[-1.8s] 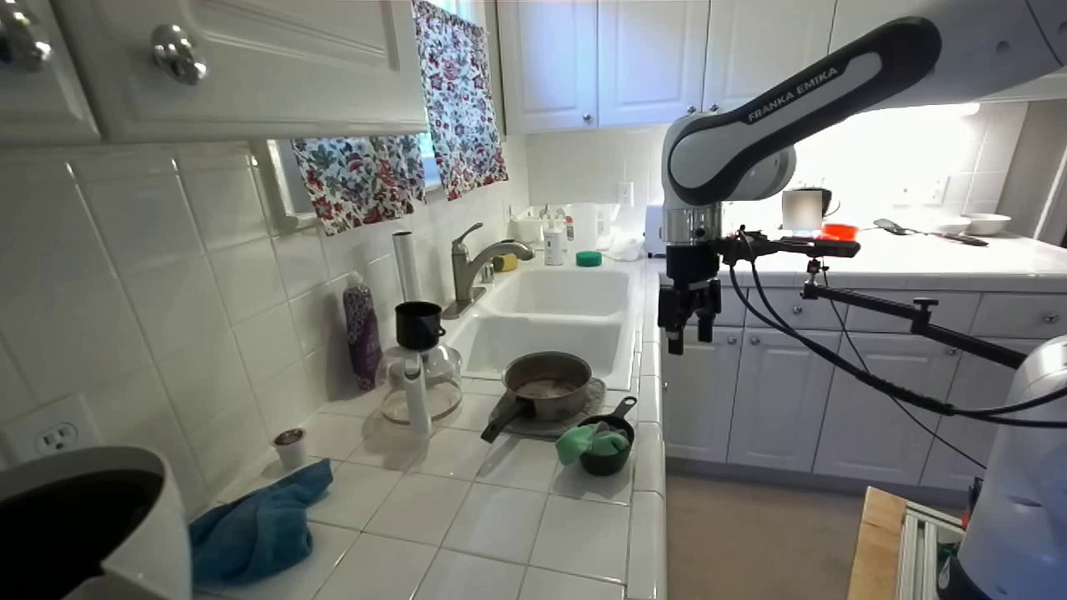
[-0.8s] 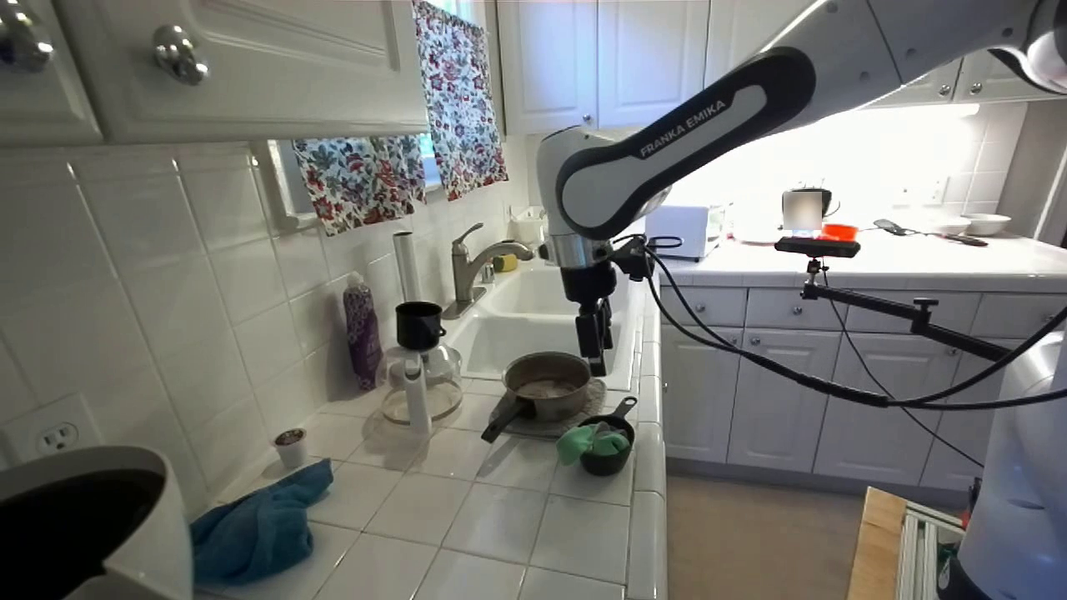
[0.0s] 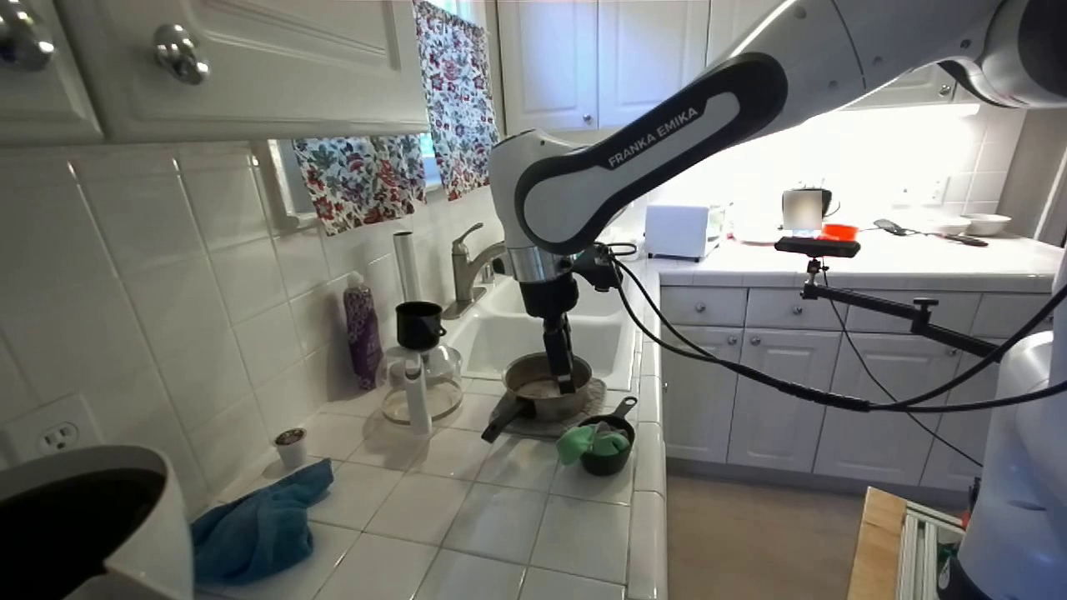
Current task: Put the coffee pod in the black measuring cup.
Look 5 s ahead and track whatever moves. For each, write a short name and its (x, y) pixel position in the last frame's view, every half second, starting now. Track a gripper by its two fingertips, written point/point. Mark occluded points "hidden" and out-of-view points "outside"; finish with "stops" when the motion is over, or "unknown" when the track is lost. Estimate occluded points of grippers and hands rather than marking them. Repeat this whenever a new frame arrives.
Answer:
gripper: (568, 361)/(569, 390) (524, 392)/(533, 426) (445, 411)/(464, 451) (376, 410)/(398, 452) (352, 408)/(372, 449) (341, 412)/(360, 455) (333, 406)/(337, 453) (330, 406)/(332, 453) (311, 416)/(297, 468) (320, 409)/(291, 457) (312, 411)/(278, 457)

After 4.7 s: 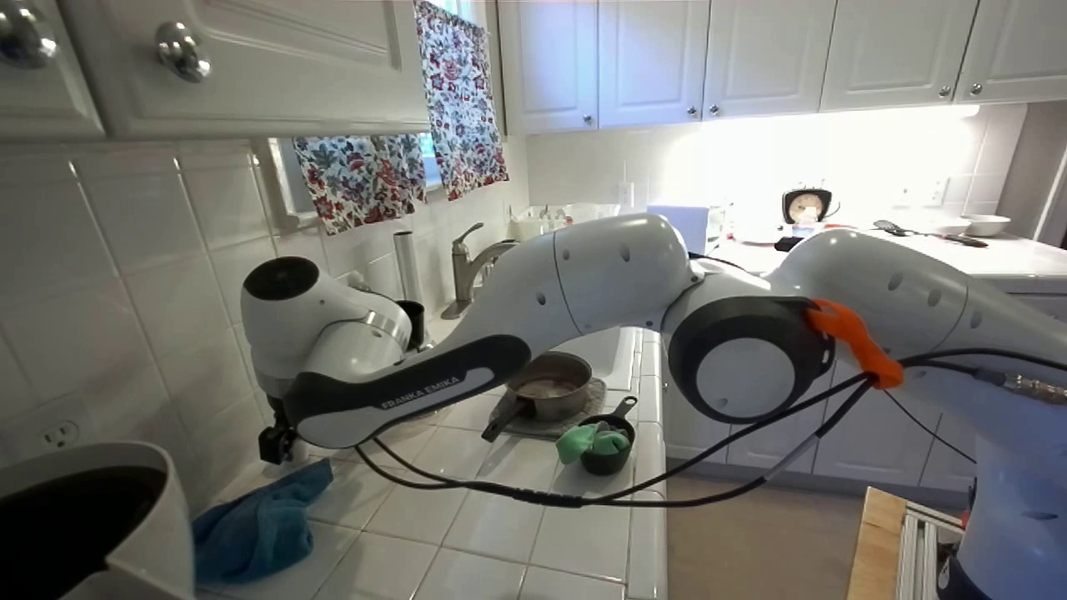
white coffee pod: (292, 448) (292, 448) hidden hidden hidden hidden hidden hidden hidden hidden (345, 320)
gripper: (319, 408)/(288, 455) (309, 414)/(277, 458) (300, 426)/(281, 451) (279, 442)/(259, 469) (242, 454)/(222, 487) (285, 415)/(269, 448) (279, 430)/(265, 462) (283, 421)/(269, 453) (311, 403)/(305, 436) (316, 375)/(322, 407) (322, 316)/(338, 345)

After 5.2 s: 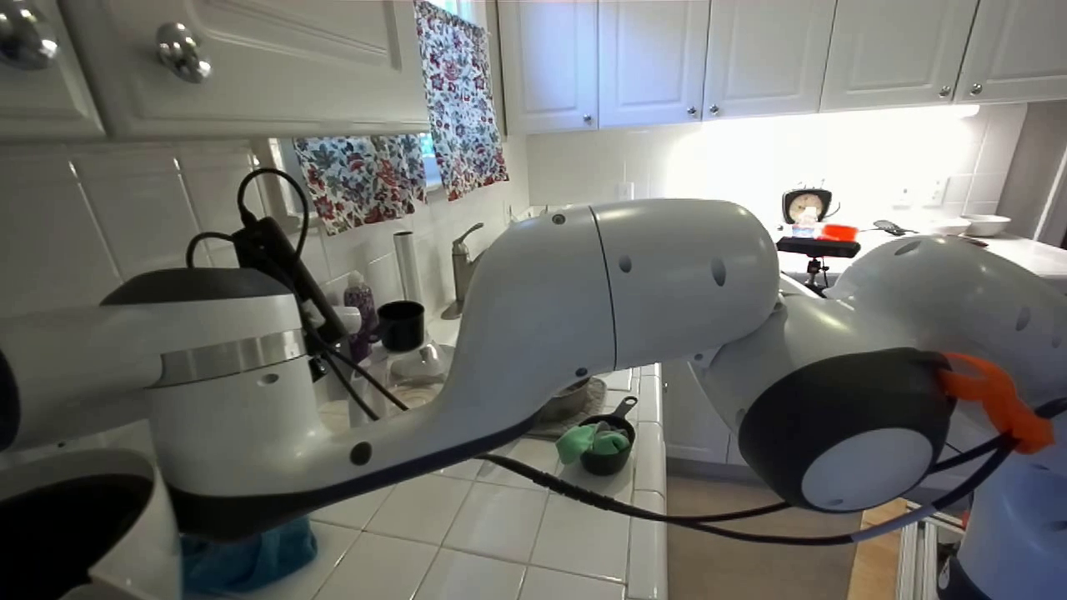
white coffee pod: (345, 320) (358, 306) (368, 301) (376, 299) (385, 292) (382, 293) (375, 296) (373, 299) (380, 302) (388, 303) hidden
gripper: (318, 301)/(337, 331) (336, 286)/(353, 317) (351, 278)/(362, 310) (358, 278)/(367, 310) (371, 267)/(377, 299) (375, 267)/(374, 299) (363, 269)/(358, 299) (362, 273)/(355, 301) (372, 275)/(362, 303) (397, 273)/(385, 300) (423, 270)/(410, 297)

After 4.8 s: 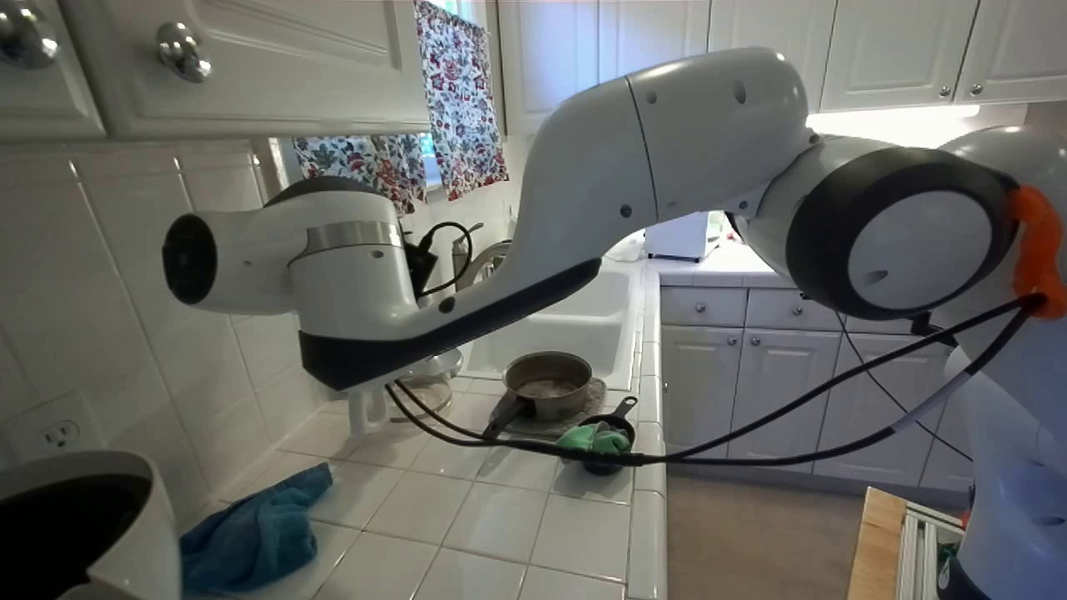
white coffee pod: hidden hidden hidden hidden hidden hidden hidden hidden (497, 332) (490, 321) (472, 317)
gripper: (414, 270)/(401, 297) (426, 272)/(414, 299) (425, 271)/(412, 298) (418, 271)/(405, 297) (428, 276)/(412, 303) (465, 268)/(447, 294) (495, 271)/(478, 298) (532, 298)/(514, 324) (523, 298)/(506, 323) (503, 289)/(486, 312) (493, 291)/(476, 314)

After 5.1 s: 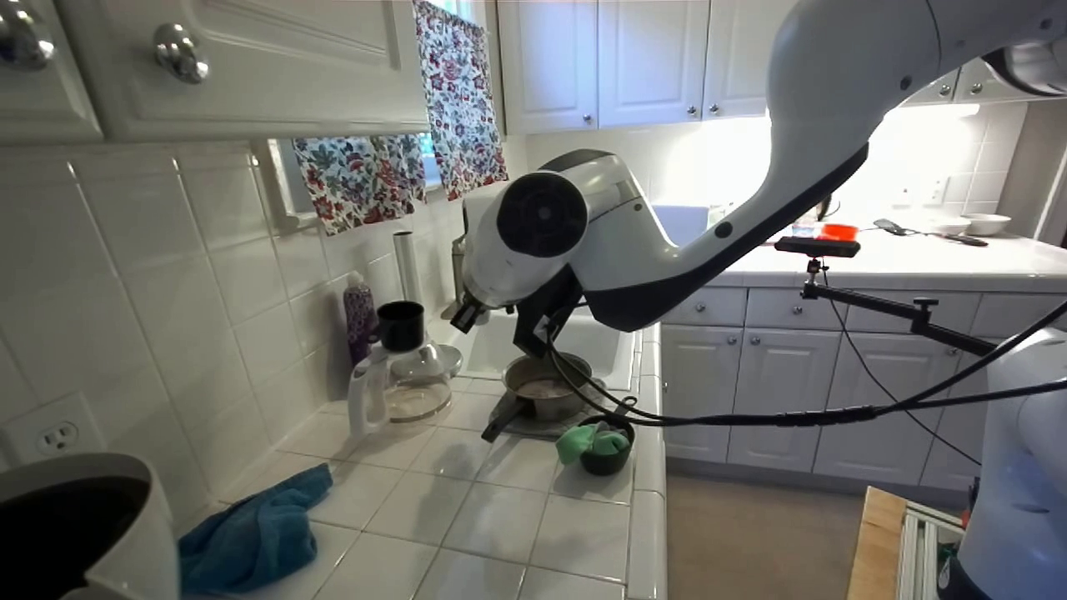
white coffee pod: (467, 317) (451, 304) (441, 287) (426, 283) (410, 293) (404, 305) (402, 313) (402, 315) hidden hidden hidden
gripper: (483, 288)/(466, 312) (462, 279)/(443, 300) (458, 267)/(436, 285) (440, 269)/(418, 284) (418, 275)/(397, 290) (415, 288)/(395, 304) (414, 299)/(394, 315) (415, 301)/(394, 318) (424, 294)/(390, 324) (414, 299)/(394, 317) (406, 305)/(405, 306)

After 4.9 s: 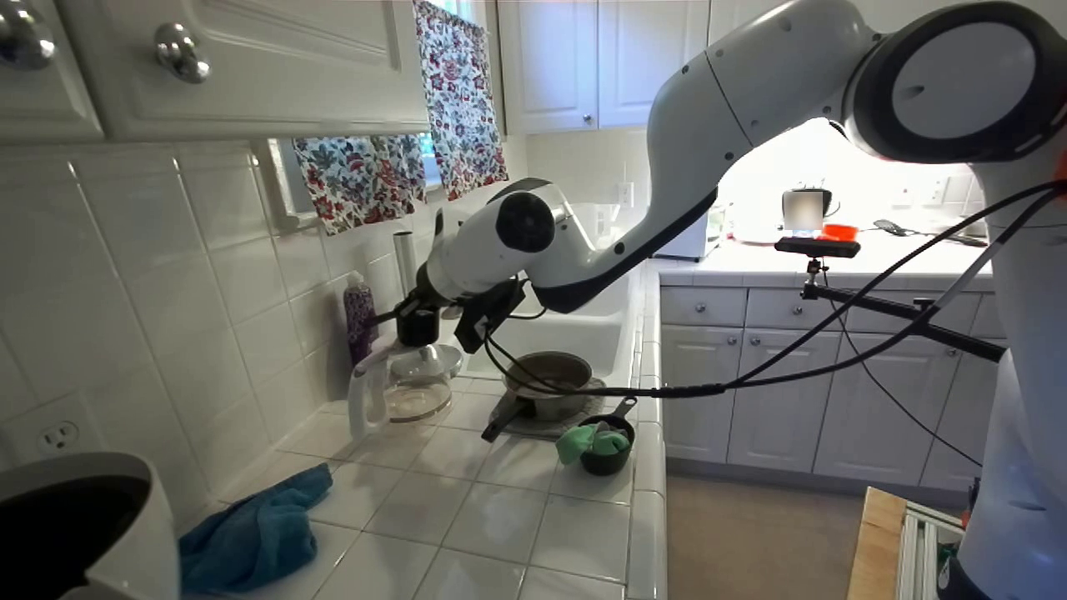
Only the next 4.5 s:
gripper: (409, 304)/(403, 309) (399, 303)/(399, 303) (392, 311)/(391, 311) (389, 313)/(389, 313) (386, 314)/(385, 315) (381, 316)/(381, 316) (377, 318)/(377, 319) (376, 321)/(376, 321) (372, 329)/(372, 330) (370, 343)/(370, 344)

